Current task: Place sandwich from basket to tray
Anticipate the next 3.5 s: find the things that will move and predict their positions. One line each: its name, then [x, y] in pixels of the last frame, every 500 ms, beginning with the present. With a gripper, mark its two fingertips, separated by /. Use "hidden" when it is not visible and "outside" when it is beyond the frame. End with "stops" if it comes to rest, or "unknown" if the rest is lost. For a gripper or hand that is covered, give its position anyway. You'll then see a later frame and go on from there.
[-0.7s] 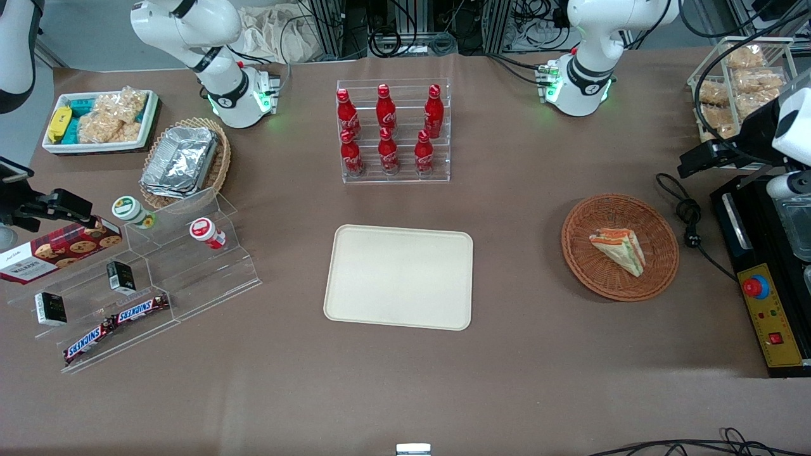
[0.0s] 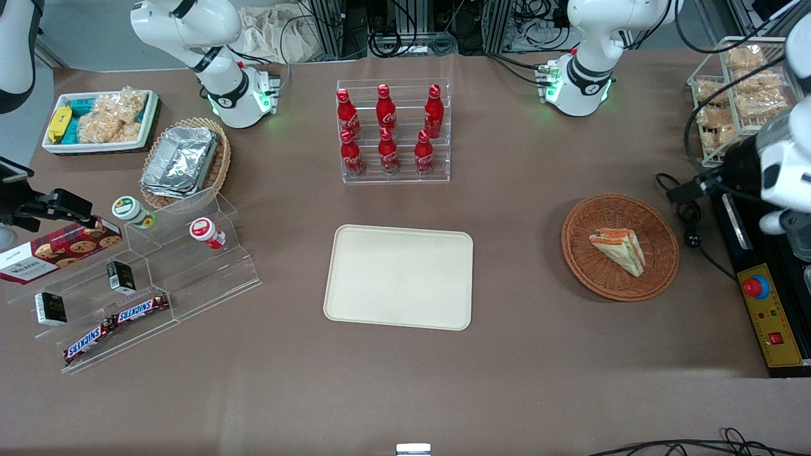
wrapped triangular sandwich: [620, 250] [620, 250] [621, 249] [626, 248] [619, 248] [500, 268] [457, 297] [456, 305]
right gripper: [668, 193]/[673, 201] [639, 227]/[636, 237] [625, 245]/[615, 256] [631, 241]/[619, 250] [626, 238]/[613, 246] [501, 260]/[501, 273] [464, 295]/[449, 295] [464, 301]/[447, 301]

